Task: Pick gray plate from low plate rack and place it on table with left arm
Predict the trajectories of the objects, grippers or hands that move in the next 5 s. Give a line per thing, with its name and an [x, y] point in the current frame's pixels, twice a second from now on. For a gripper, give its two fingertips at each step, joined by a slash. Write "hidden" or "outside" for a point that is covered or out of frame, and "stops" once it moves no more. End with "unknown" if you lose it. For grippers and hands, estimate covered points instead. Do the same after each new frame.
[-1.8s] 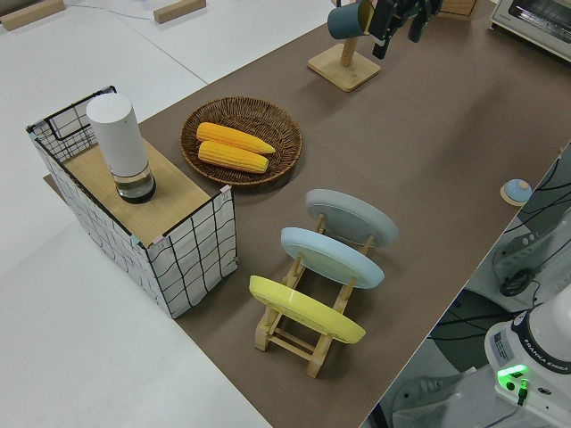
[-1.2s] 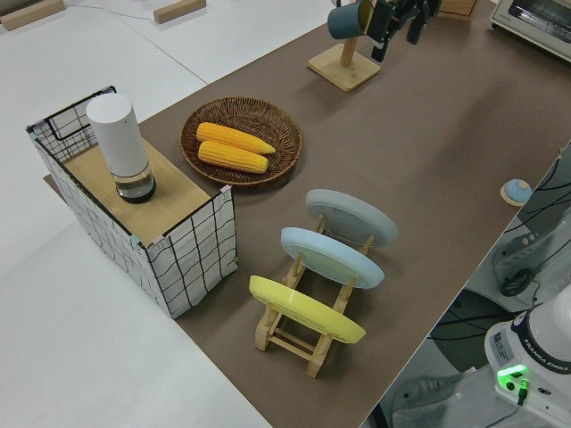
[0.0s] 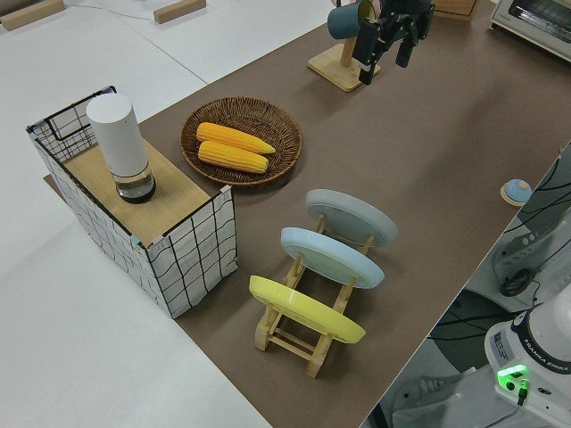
gray plate: [352, 219] [352, 219] [352, 219] [352, 219] [352, 219] [352, 219] [352, 219] [353, 216] [354, 214] [360, 204] [378, 179]
robot's left gripper: [399, 65]/[365, 81] [387, 92]/[353, 109] [377, 131]/[342, 150] [374, 158]/[340, 178] [368, 171]/[335, 192] [362, 182]/[330, 202] [362, 188]/[330, 209] [362, 194]/[331, 214] [348, 207]/[341, 212] [345, 207]/[341, 210] [356, 186]/[353, 188]

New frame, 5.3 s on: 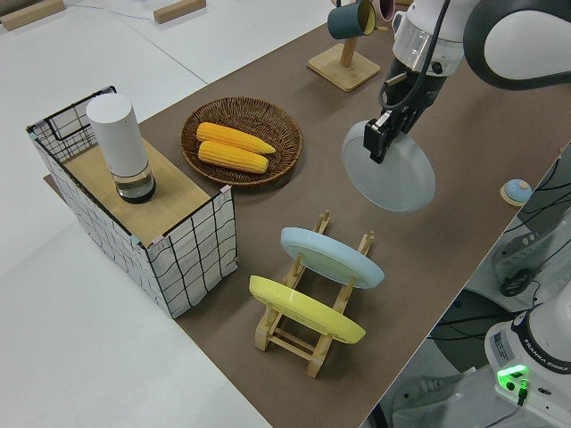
gray plate: [388, 166] [426, 134] [459, 106] [464, 110] [451, 134] [439, 158] hidden hidden hidden hidden [405, 198]
robot's left gripper: [375, 160]/[373, 162] [423, 119]/[421, 120] [449, 98]/[447, 100] [450, 106]/[448, 109] [426, 140]/[424, 143] [410, 164]/[408, 167] [410, 180]/[407, 182] [403, 189]/[401, 192] [408, 181]/[389, 198] [404, 162]/[373, 188] [393, 144]/[359, 169]

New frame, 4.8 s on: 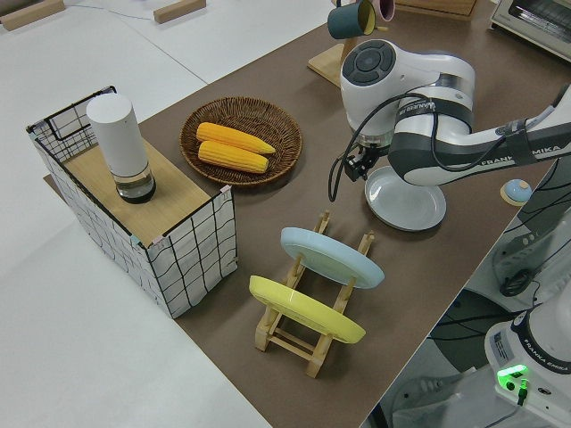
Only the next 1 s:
robot's left gripper: [397, 150]/[364, 176] [390, 127]/[355, 152] [400, 71]/[366, 95]

